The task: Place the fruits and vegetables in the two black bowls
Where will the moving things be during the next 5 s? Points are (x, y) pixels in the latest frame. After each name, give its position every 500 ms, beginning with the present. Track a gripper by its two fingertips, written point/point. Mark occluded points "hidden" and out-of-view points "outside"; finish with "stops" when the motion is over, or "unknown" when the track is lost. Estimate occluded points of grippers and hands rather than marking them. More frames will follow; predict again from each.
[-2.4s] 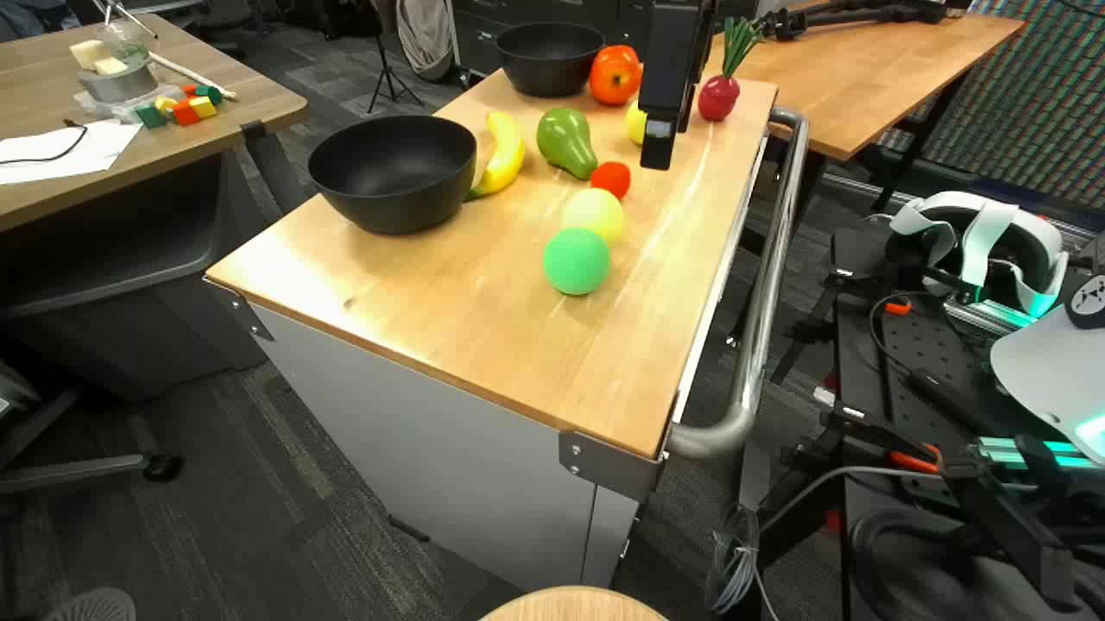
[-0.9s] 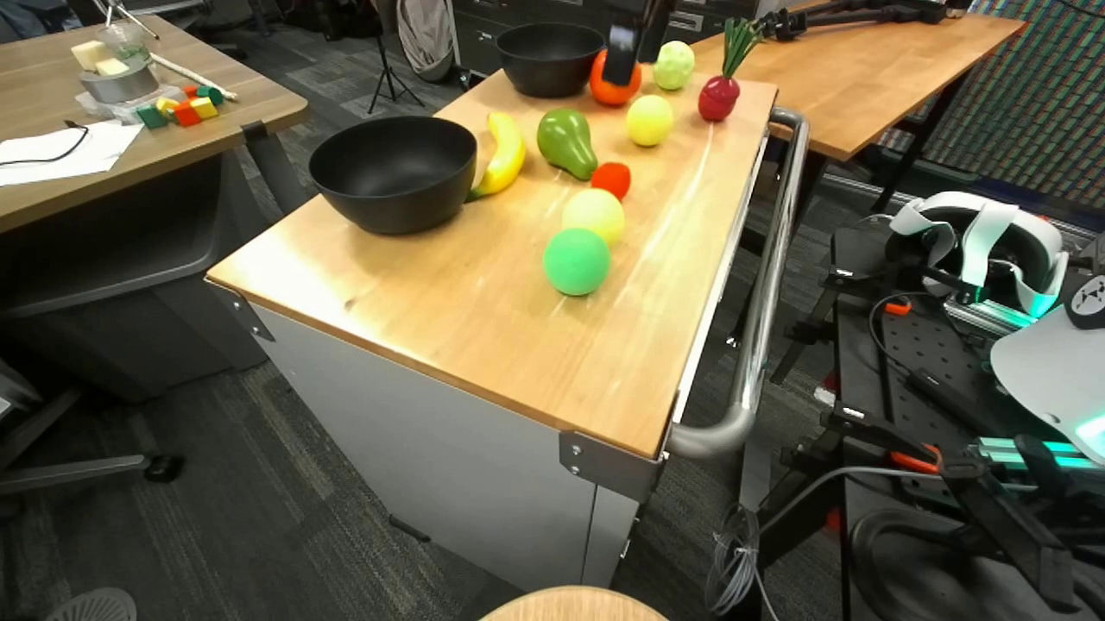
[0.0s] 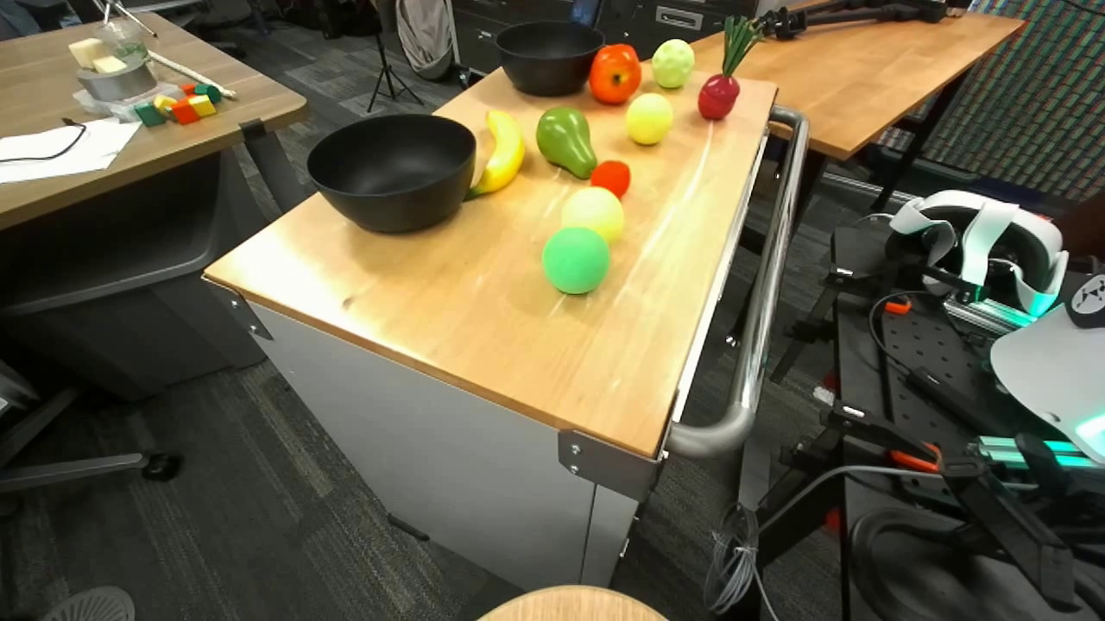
green pear-shaped fruit: (566, 143) (566, 143) (566, 143) (567, 143) (562, 140) (560, 92) hidden hidden hidden (540, 52) (541, 51)
gripper: (620, 18)/(584, 32) (593, 59)/(547, 79) (592, 79)/(548, 103) (603, 108)/(564, 138) (584, 125)/(557, 146) (589, 111)/(563, 135) outside outside outside/(546, 7) outside/(545, 6) outside

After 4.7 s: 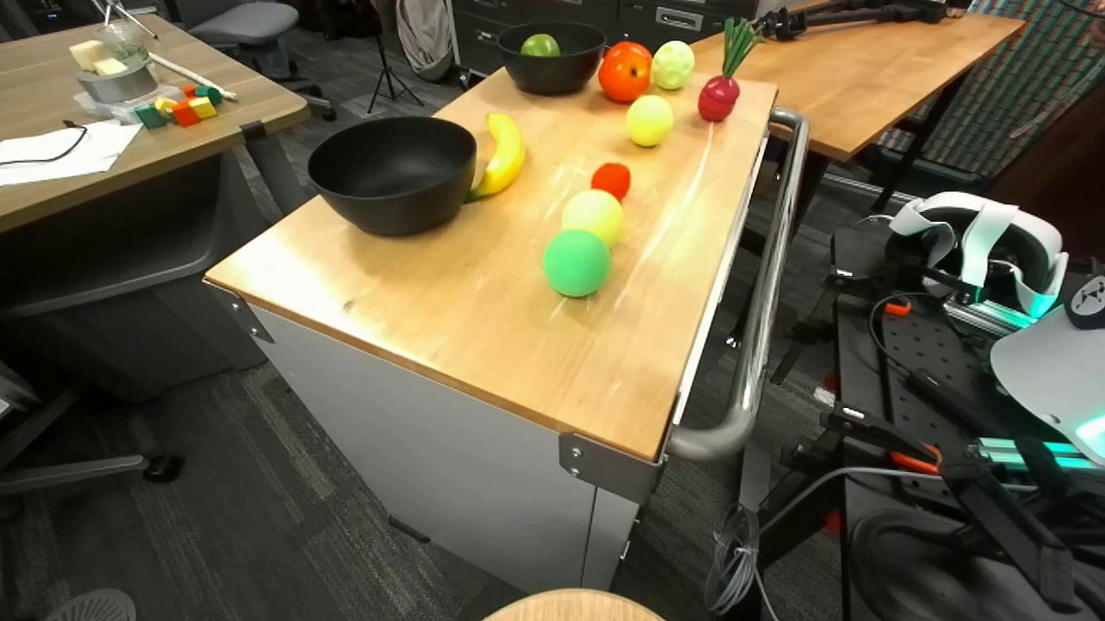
yellow banana: (502, 155) (502, 155) (502, 155) (502, 155) (502, 155) (501, 155) (498, 150) (494, 92) (476, 65) (447, 92) (418, 120)
gripper: outside outside outside outside (520, 107)/(463, 117) (517, 142)/(474, 153) (504, 136)/(483, 141) (492, 91)/(471, 96) (460, 9)/(437, 11) (424, 71)/(402, 76) (393, 106)/(371, 113)

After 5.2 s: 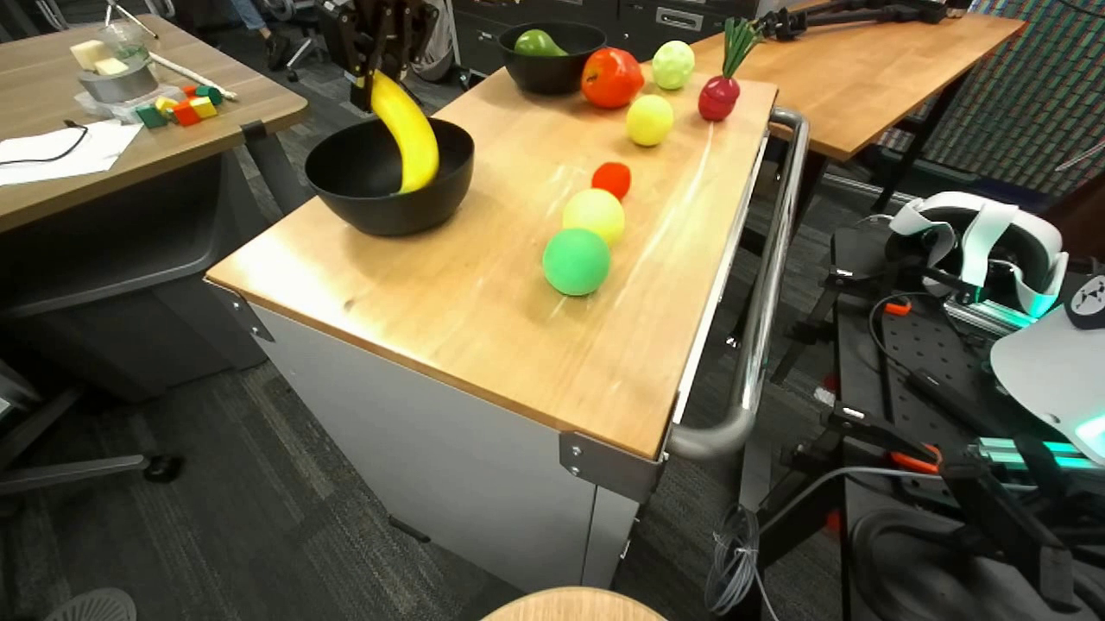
yellow banana: (406, 131) (394, 138) (387, 141) stops
yellow ball: (592, 217) (592, 217) (592, 217) (592, 217) (592, 217) (592, 217) (591, 216) (583, 216) (537, 204) (440, 94) (395, 164)
gripper: (385, 102)/(362, 108) (407, 73)/(356, 87) (458, 14)/(414, 18) (488, 88)/(458, 113) (531, 140)/(527, 187) (564, 160)/(574, 210) (579, 183)/(597, 233) (572, 209)/(580, 239) (529, 197)/(531, 220) (438, 83)/(425, 97) (389, 99)/(365, 118)

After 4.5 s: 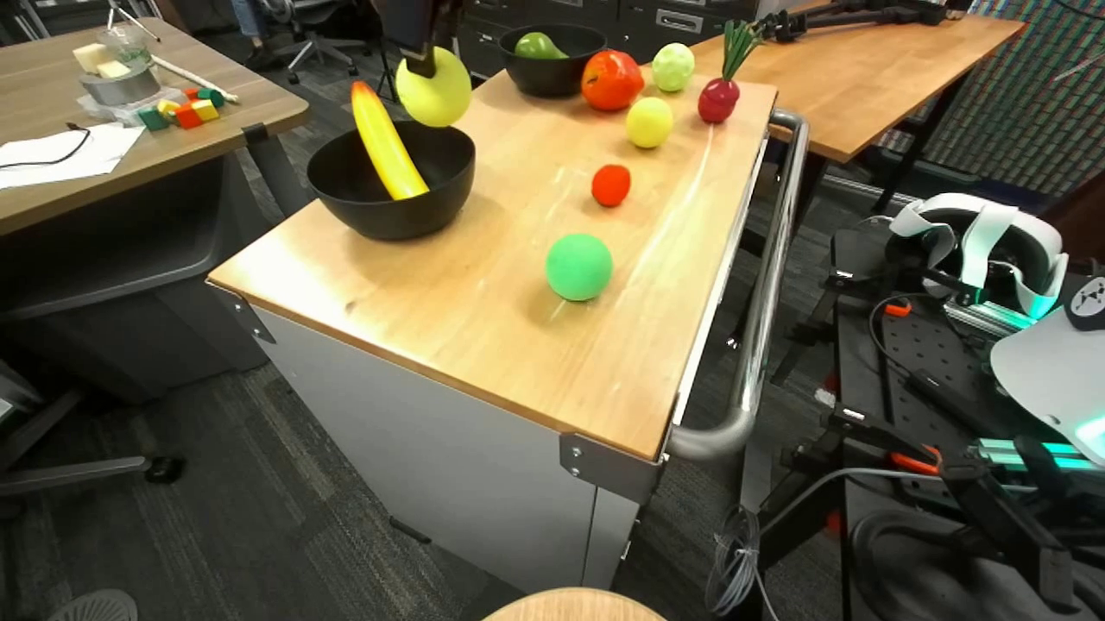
yellow ball: (433, 86) (392, 170) (375, 193) (368, 196) stops
green ball: (578, 266) (578, 266) (578, 266) (578, 266) (578, 266) (561, 230) (531, 172) (442, 97) (382, 126) (435, 150) (439, 153)
gripper: (430, 78)/(416, 92) (391, 103)/(366, 123) (441, 124)/(423, 162) (524, 176)/(542, 218) (558, 220)/(584, 265) (569, 249)/(580, 279) (545, 190)/(543, 206) (454, 95)/(433, 95) (392, 119)/(363, 130) (440, 80)/(403, 104) (549, 69)/(532, 98)

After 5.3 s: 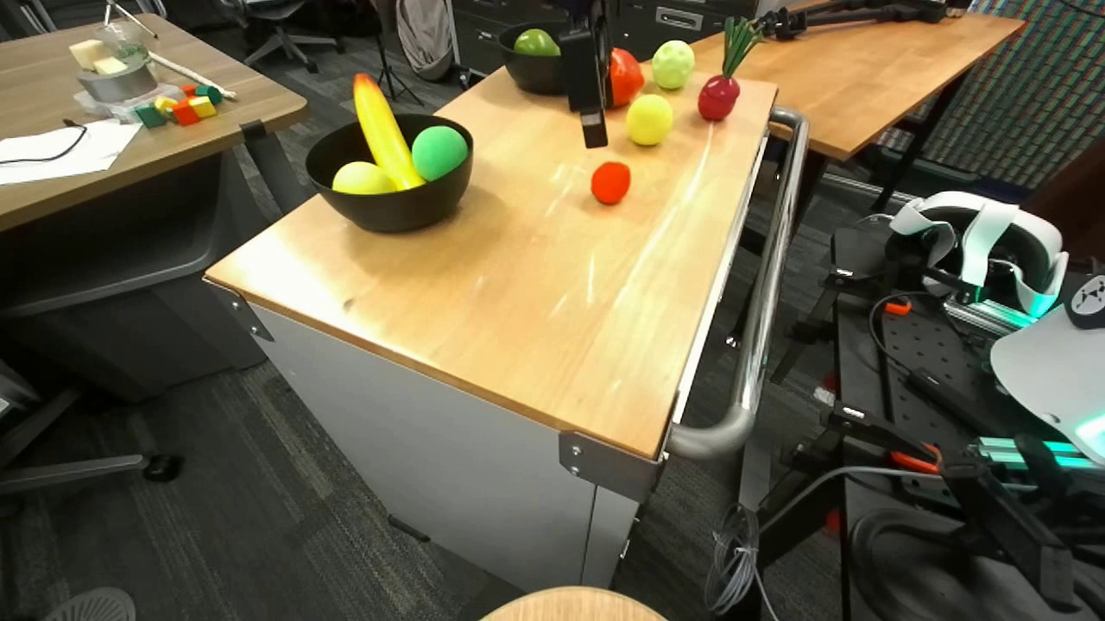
small red strawberry: (610, 183) (610, 183) (606, 182) (580, 157) (488, 60) (385, 80) (383, 195) stops
gripper: (604, 109)/(598, 147) (608, 136)/(604, 175) (610, 163)/(607, 199) (580, 158)/(575, 176) (494, 46)/(475, 43) (397, 73)/(369, 72) (424, 77)/(378, 71) outside outside (599, 27)/(560, 44) (632, 23)/(589, 46)

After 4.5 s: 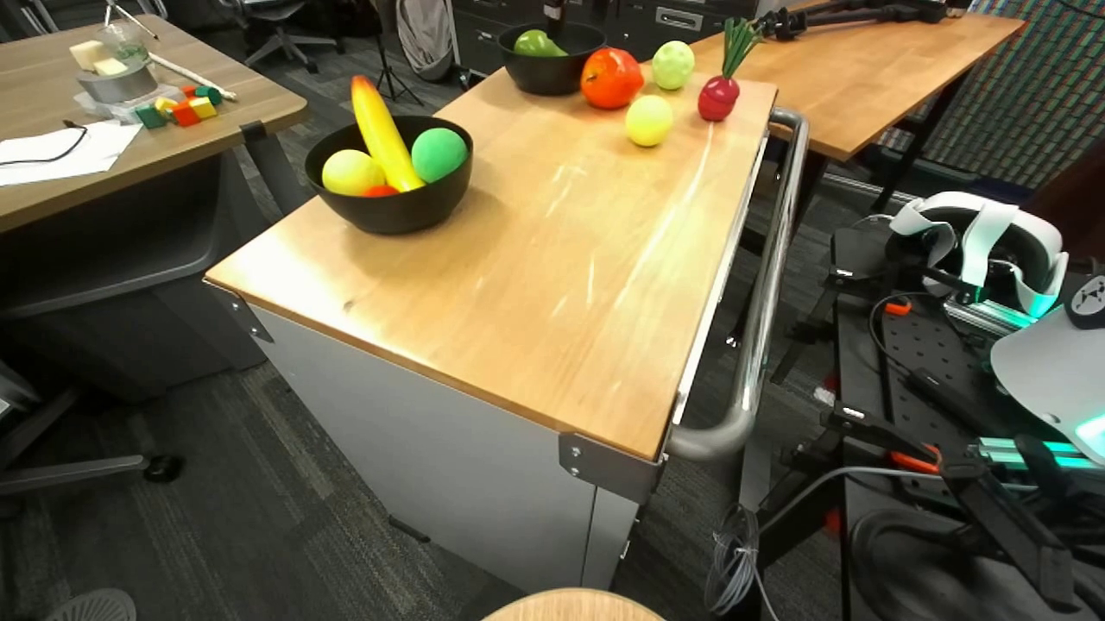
large red tomato: (611, 78) (611, 78) (608, 74) (603, 69) (599, 64) (585, 9) hidden (561, 27) (559, 39) (558, 51) (558, 57)
gripper: (596, 26)/(557, 42) (630, 23)/(587, 45) (634, 53)/(589, 77) (641, 64)/(595, 88) (632, 66)/(591, 88) outside outside (585, 22)/(540, 34) outside (575, 52)/(550, 71) (593, 73)/(573, 97)

